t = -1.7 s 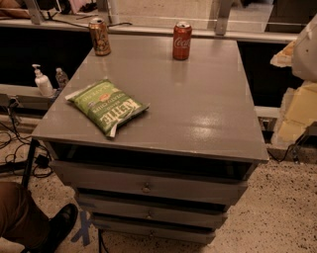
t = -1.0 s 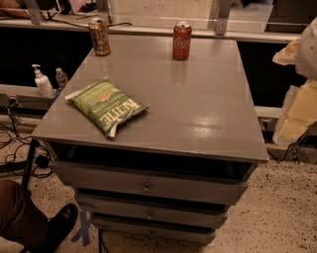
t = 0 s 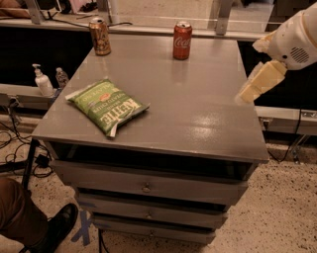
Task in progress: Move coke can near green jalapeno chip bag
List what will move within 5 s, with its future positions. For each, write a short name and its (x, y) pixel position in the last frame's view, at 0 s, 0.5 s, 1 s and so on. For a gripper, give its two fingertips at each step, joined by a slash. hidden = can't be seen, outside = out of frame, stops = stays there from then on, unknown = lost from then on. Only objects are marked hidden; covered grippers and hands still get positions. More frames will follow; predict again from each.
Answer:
robot gripper with yellow fingers: (238, 100)/(254, 45) (220, 83)/(244, 38) (211, 76)/(239, 35) (203, 71)/(233, 35) (188, 62)/(219, 34) (176, 56)/(207, 34) (171, 55)/(199, 34) (168, 51)/(191, 34) (172, 44)/(180, 36) (173, 42)/(181, 34) (173, 40)/(180, 33)

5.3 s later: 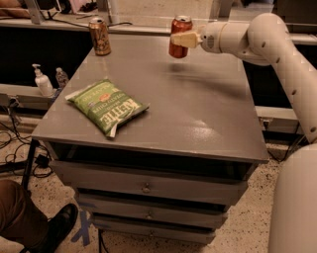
red Coca-Cola can: (180, 37) (175, 42) (169, 48) (163, 62) (156, 73) (151, 81) stops
robot gripper with yellow fingers: (172, 39)/(179, 32) (167, 44)/(174, 36) (161, 51)/(168, 42) (155, 65)/(162, 54) (148, 77)/(155, 64) (144, 86)/(151, 72) (143, 89)/(151, 75) (143, 89)/(151, 76) (143, 96)/(159, 71) (146, 101)/(171, 65) (155, 96)/(180, 60)

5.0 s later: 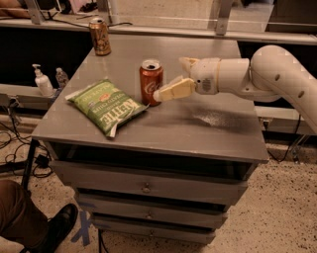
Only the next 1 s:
robot gripper with yellow fingers: (155, 96)/(180, 60) (175, 80)/(203, 43) (197, 61)/(229, 19)

